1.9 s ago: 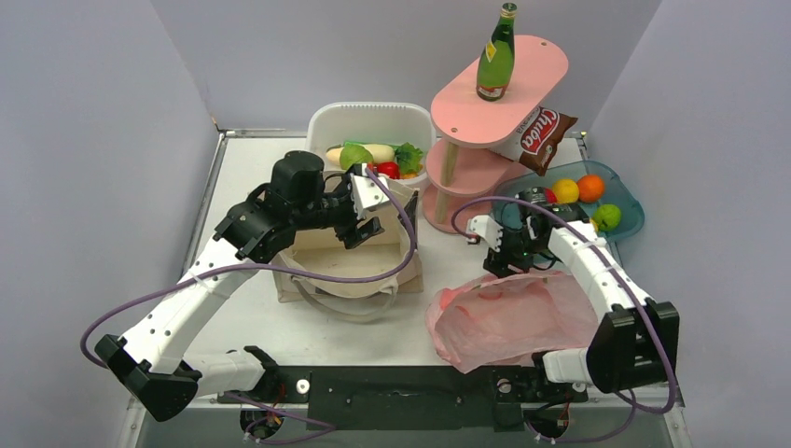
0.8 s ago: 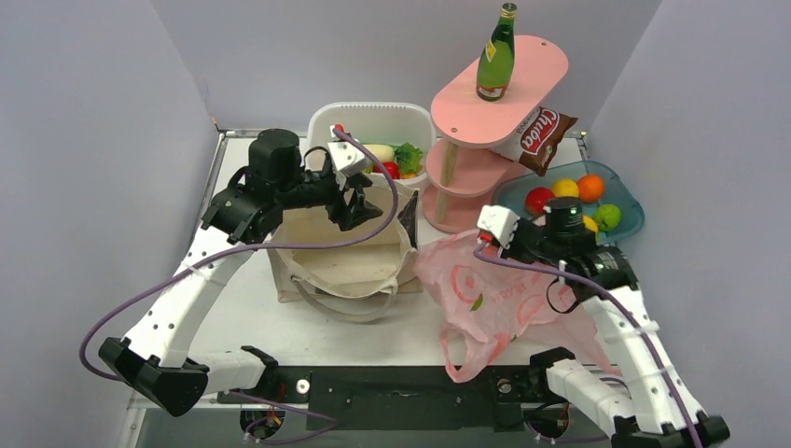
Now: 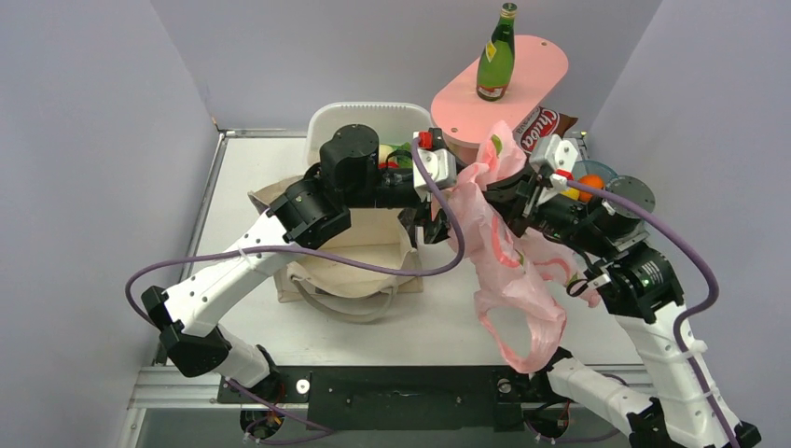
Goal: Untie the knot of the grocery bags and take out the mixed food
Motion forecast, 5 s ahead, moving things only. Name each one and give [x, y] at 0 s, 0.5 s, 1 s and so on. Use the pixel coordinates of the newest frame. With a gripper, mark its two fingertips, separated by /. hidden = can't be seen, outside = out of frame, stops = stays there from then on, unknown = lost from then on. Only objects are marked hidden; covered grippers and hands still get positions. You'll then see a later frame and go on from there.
pink plastic grocery bag: [509, 245] [477, 242] [409, 210] [362, 200] [359, 218] [374, 236] [374, 247] [354, 249] [343, 229] [334, 218] [339, 221]
beige canvas tote bag: [349, 252] [349, 252] [349, 252] [349, 252] [348, 251] [345, 245] [347, 257] [311, 267] [299, 248] [295, 238] [312, 243]
robot's left gripper: [476, 174]/[481, 226] [466, 180]/[470, 214] [388, 161]/[389, 163] [309, 173]/[310, 174] [318, 227]/[320, 228] [329, 253]/[330, 255] [331, 272]/[333, 281] [332, 254]/[337, 276] [328, 256]/[329, 265] [320, 256]/[321, 263] [316, 245]/[318, 255]
robot's right gripper: [461, 194]/[462, 190] [435, 192]/[436, 188] [488, 143]/[524, 110] [431, 181]/[458, 162] [413, 204]/[439, 181] [435, 176]/[464, 158] [432, 184]/[458, 165] [404, 224]/[424, 196] [394, 244]/[408, 215] [370, 234]/[385, 208] [373, 220]/[374, 217]

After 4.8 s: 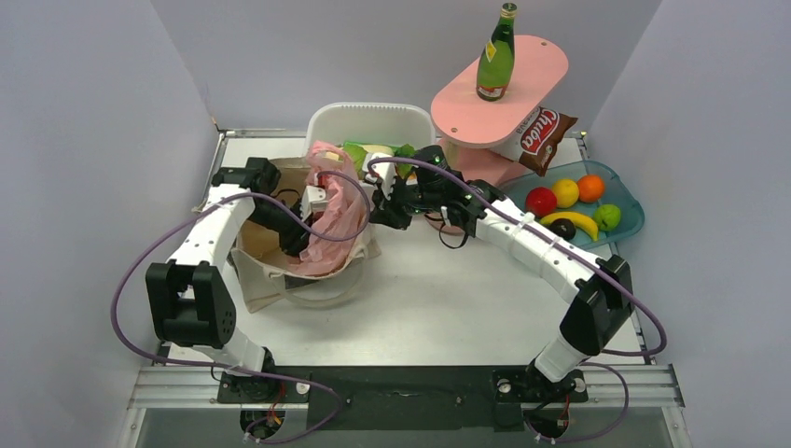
pink plastic grocery bag: [330, 214] [357, 235] [365, 253] [362, 265] [367, 271] [372, 271] [372, 271] [357, 271] [315, 252] [272, 233] [232, 214]
beige canvas tote bag: [297, 238] [341, 254] [358, 267] [362, 274] [366, 274] [368, 271] [370, 271] [343, 271] [301, 251] [259, 230] [220, 210]
robot's left gripper: [319, 248]/[320, 256] [321, 263]/[322, 278] [329, 234]/[336, 261] [364, 222]/[370, 250] [393, 276]/[395, 296] [365, 234]/[372, 265] [342, 184]/[357, 216] [316, 227]/[317, 229] [180, 189]/[185, 191] [143, 161]/[167, 164] [222, 91]/[249, 100]
robot's right gripper: [370, 219]/[371, 216] [408, 226]/[409, 223] [432, 255]/[433, 252] [440, 270]/[441, 267] [457, 277]/[458, 274] [464, 275]/[465, 272] [464, 275]/[465, 272] [453, 278]/[466, 249] [447, 275]/[467, 240] [449, 267]/[472, 232] [476, 215]/[512, 192]

